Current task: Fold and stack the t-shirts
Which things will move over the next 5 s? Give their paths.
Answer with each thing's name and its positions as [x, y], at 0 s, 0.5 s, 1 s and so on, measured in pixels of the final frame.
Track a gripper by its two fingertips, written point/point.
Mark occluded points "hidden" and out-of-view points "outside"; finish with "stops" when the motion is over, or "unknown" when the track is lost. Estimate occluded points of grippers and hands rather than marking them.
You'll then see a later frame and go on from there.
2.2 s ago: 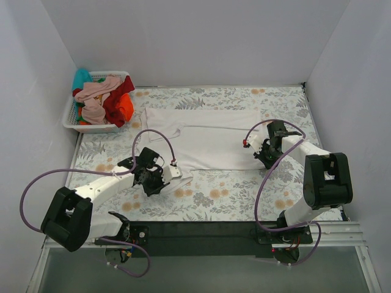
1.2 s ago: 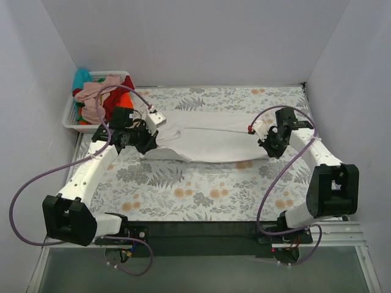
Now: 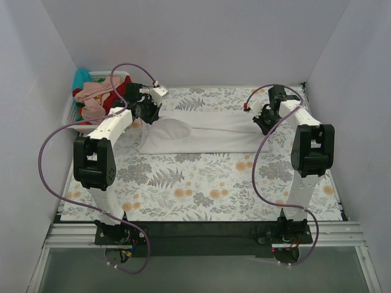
white t-shirt: [204, 132] [204, 132] [204, 131] [204, 131] [204, 132] [203, 137] [205, 147] [207, 147] [207, 147] [204, 150] [200, 155]
robot's left gripper: [157, 118]/[158, 119] [156, 115]/[157, 116] [155, 115]/[156, 116] [146, 117]/[155, 121] [147, 136]/[159, 137] [146, 139]/[158, 139] [145, 141]/[158, 141] [153, 146]/[161, 147] [156, 138]/[162, 138] [158, 114]/[167, 115] [170, 132]/[178, 133]
robot's right gripper: [265, 134]/[265, 134] [264, 132]/[264, 132] [264, 130]/[264, 130] [263, 130]/[268, 124] [253, 139]/[256, 136] [249, 160]/[251, 157] [246, 159]/[248, 155] [247, 147]/[249, 144] [249, 156]/[249, 156] [226, 187]/[226, 187] [221, 179]/[221, 178]

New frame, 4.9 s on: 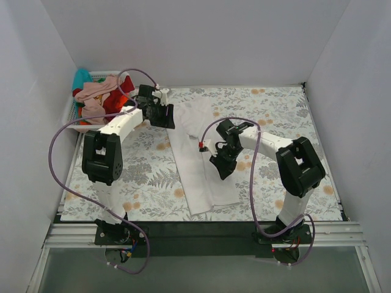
white t-shirt: [200, 156] [199, 148] [193, 137] [193, 137] [193, 137] [193, 136] [194, 135] [194, 130] [194, 126] stops
robot's left gripper: [167, 127]/[175, 128] [175, 130]/[182, 130] [168, 127]/[181, 130] [172, 180]/[176, 191] [180, 178]/[182, 191] [181, 184]/[182, 188] [179, 190]/[179, 191] [175, 152]/[176, 154] [175, 128]/[176, 130] [168, 118]/[174, 128] [167, 135]/[174, 145]
robot's right gripper: [222, 178]/[222, 178] [217, 178]/[218, 177] [213, 162]/[216, 156] [222, 189]/[223, 184] [220, 186]/[221, 180] [219, 185]/[219, 180] [220, 188]/[220, 188] [218, 151]/[218, 151] [216, 128]/[216, 128] [216, 123]/[220, 114] [215, 134]/[218, 128]

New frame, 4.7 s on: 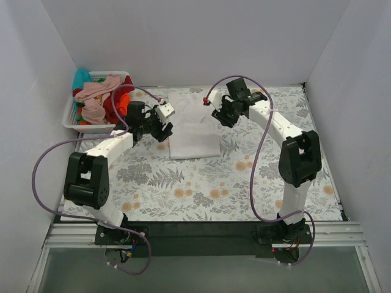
white t-shirt: [194, 124] [194, 124] [194, 124] [193, 121] [194, 141] [196, 166] [193, 155] [192, 171] [191, 179] stops
robot's left gripper: [165, 123]/[173, 133] [169, 146]/[175, 158] [174, 151]/[177, 163] [175, 154]/[175, 155] [174, 153]/[175, 155] [173, 174]/[173, 175] [170, 145]/[171, 146] [169, 153]/[169, 154] [168, 158]/[170, 165] [189, 157]/[191, 167] [192, 163]/[192, 165]
robot's right gripper: [222, 125]/[225, 119] [215, 150]/[217, 143] [216, 158]/[217, 152] [218, 152]/[218, 152] [223, 150]/[223, 150] [227, 169]/[227, 169] [216, 137]/[216, 137] [218, 153]/[218, 153] [220, 155]/[222, 150] [198, 153]/[198, 152] [193, 163]/[194, 163]

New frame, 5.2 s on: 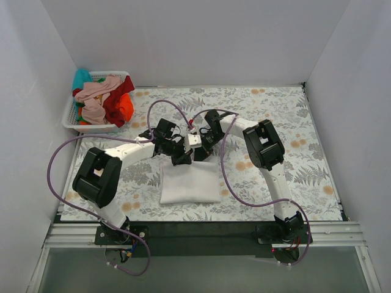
white t-shirt: [191, 181] [190, 176] [192, 174] [192, 173] [192, 173] [192, 173] [191, 168] [192, 164] stops
robot's left gripper: [191, 163]/[192, 164] [191, 151]/[191, 153] [188, 152]/[189, 157] [173, 140]/[177, 145] [169, 149]/[175, 152] [171, 152]/[174, 153] [165, 145]/[165, 145] [164, 148]/[165, 149] [164, 138]/[170, 140] [180, 175]/[182, 176] [181, 177]/[182, 176]
robot's right gripper: [194, 165]/[194, 165] [194, 168]/[195, 168] [200, 159]/[204, 154] [214, 138]/[220, 132] [213, 153]/[218, 150] [214, 155]/[217, 153] [218, 151]/[218, 151] [215, 143]/[215, 143] [213, 136]/[219, 132] [198, 176]/[199, 176] [202, 180]/[203, 180]

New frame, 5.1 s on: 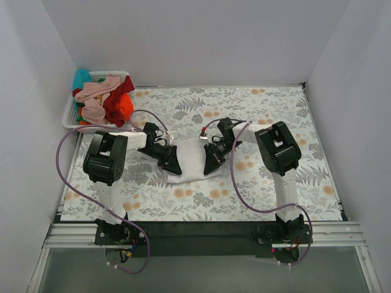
white t-shirt: [192, 161] [192, 161] [191, 161] [191, 161] [191, 160] [190, 159] [194, 155] [236, 139] [271, 129] [272, 129] [273, 124]
robot's left gripper: [180, 173]/[182, 173] [189, 173]/[191, 173] [185, 183]/[186, 182] [182, 176]/[183, 176] [173, 177]/[174, 175] [162, 146]/[168, 146] [144, 132]/[160, 129] stops
robot's right gripper: [204, 173]/[205, 173] [192, 168]/[192, 168] [194, 183]/[194, 183] [198, 173]/[198, 173] [210, 174]/[210, 174] [204, 147]/[212, 141] [180, 170]/[192, 158] [225, 147]/[240, 138] [261, 138]/[273, 128] [266, 131]/[283, 125] [261, 153]/[279, 152]

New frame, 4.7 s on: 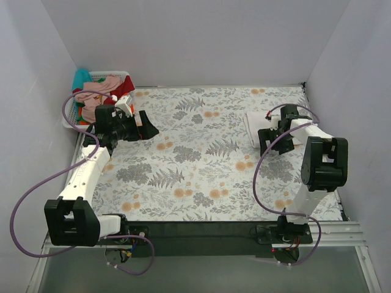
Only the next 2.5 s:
white t-shirt: [272, 129] [273, 119] [278, 108] [280, 103] stops
robot's left gripper: [142, 133]/[159, 131] [142, 133]/[159, 131] [141, 133]/[158, 131] [142, 135]/[159, 133] [143, 138]/[160, 136] [138, 146]/[156, 146]
robot's right gripper: [262, 155]/[279, 153] [262, 140]/[280, 140] [268, 123]/[286, 124] [269, 116]/[286, 117] [270, 118]/[288, 118] [255, 150]/[271, 147]

